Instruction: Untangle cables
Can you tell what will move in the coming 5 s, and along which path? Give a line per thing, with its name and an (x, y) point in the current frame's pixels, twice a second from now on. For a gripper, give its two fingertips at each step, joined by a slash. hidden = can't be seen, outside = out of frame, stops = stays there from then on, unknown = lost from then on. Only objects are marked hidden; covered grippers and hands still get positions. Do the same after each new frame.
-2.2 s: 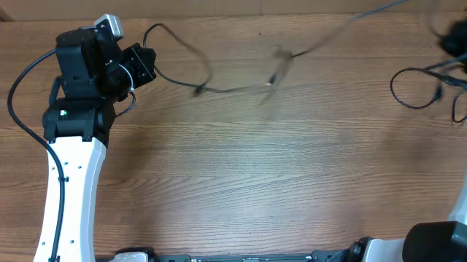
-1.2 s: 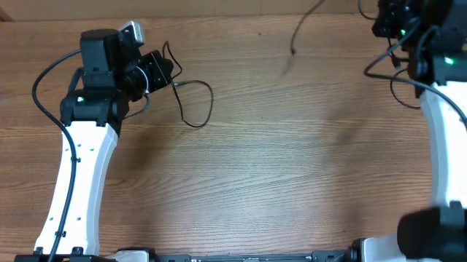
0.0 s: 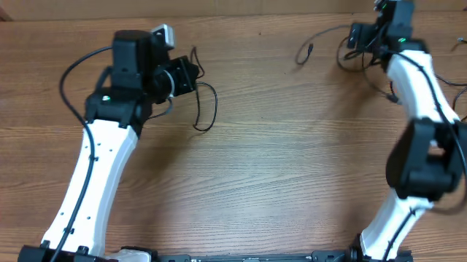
black USB cable: (203, 95) (235, 112) (266, 129) (264, 130) (259, 130) (249, 130) (240, 130) (234, 129) (228, 127) (225, 129) (224, 131)
robot's left gripper: (201, 71)/(201, 71) (245, 94)/(245, 94) (239, 104)/(268, 102) (188, 79)/(218, 69) (172, 84)/(204, 74) (165, 85)/(198, 75) (151, 92)/(186, 82) (146, 98)/(181, 87) (152, 117)/(185, 106) (150, 115)/(183, 104) (119, 120)/(148, 101)
robot's right gripper: (360, 28)/(396, 35) (373, 49)/(412, 64) (339, 69)/(372, 85) (283, 106)/(316, 108) (254, 124)/(282, 121) (235, 132)/(266, 126) (231, 118)/(263, 120) (238, 120)/(245, 121) (225, 117)/(237, 118) (211, 123)/(240, 123) (211, 112)/(243, 110)

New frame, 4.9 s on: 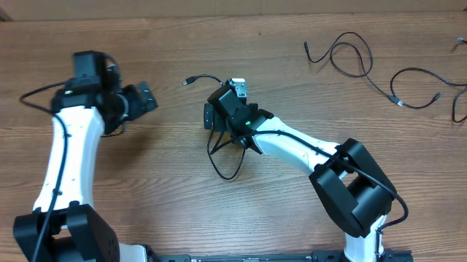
black USB cable: (223, 131) (228, 132) (243, 133) (327, 131) (432, 148) (455, 162) (455, 161) (454, 169) (451, 178) stops
robot's right gripper: (210, 111)/(242, 111) (219, 125)/(242, 122) (242, 127)/(243, 127) (325, 97)/(325, 97) outside outside outside outside outside outside outside

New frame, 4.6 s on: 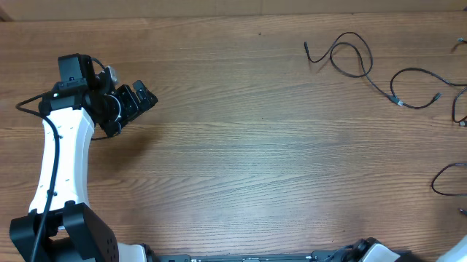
robot's left gripper: (130, 120)/(156, 100) (130, 120)/(156, 100) (156, 107)/(184, 95) (174, 104)/(206, 99) (150, 112)/(188, 108) (143, 122)/(183, 117) (146, 122)/(185, 117) (146, 122)/(184, 117) (142, 116)/(180, 111) (111, 135)/(158, 132) (88, 168)/(140, 164)
robot's right gripper: outside outside outside outside outside outside outside outside (466, 209)/outside (457, 198)/outside (442, 201)/outside

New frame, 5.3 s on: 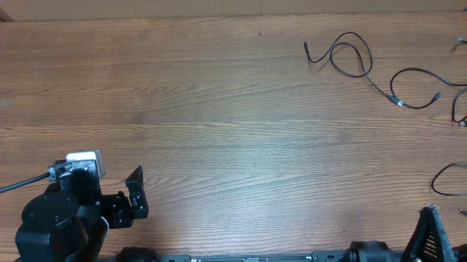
robot's left gripper: (89, 174)/(141, 170) (90, 179)/(141, 176) (88, 182)/(140, 178) (88, 182)/(140, 178) (88, 182)/(140, 178) (88, 182)/(140, 178) (88, 182)/(140, 178) (88, 185)/(140, 181) (87, 164)/(137, 157) (115, 163)/(154, 155) (122, 171)/(158, 163)
robot's right gripper: (436, 204)/outside (424, 197)/outside (430, 195)/outside (433, 236)/outside (453, 256)/outside (417, 186)/outside (364, 138)/(405, 138) (343, 141)/(380, 140) (335, 145)/(370, 145) stops

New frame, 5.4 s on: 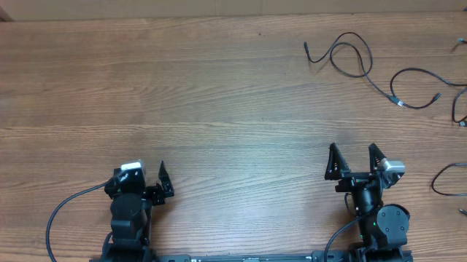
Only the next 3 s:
robot's left gripper: (125, 170)/(162, 164) (118, 168)/(156, 161) (110, 167)/(149, 158) stops

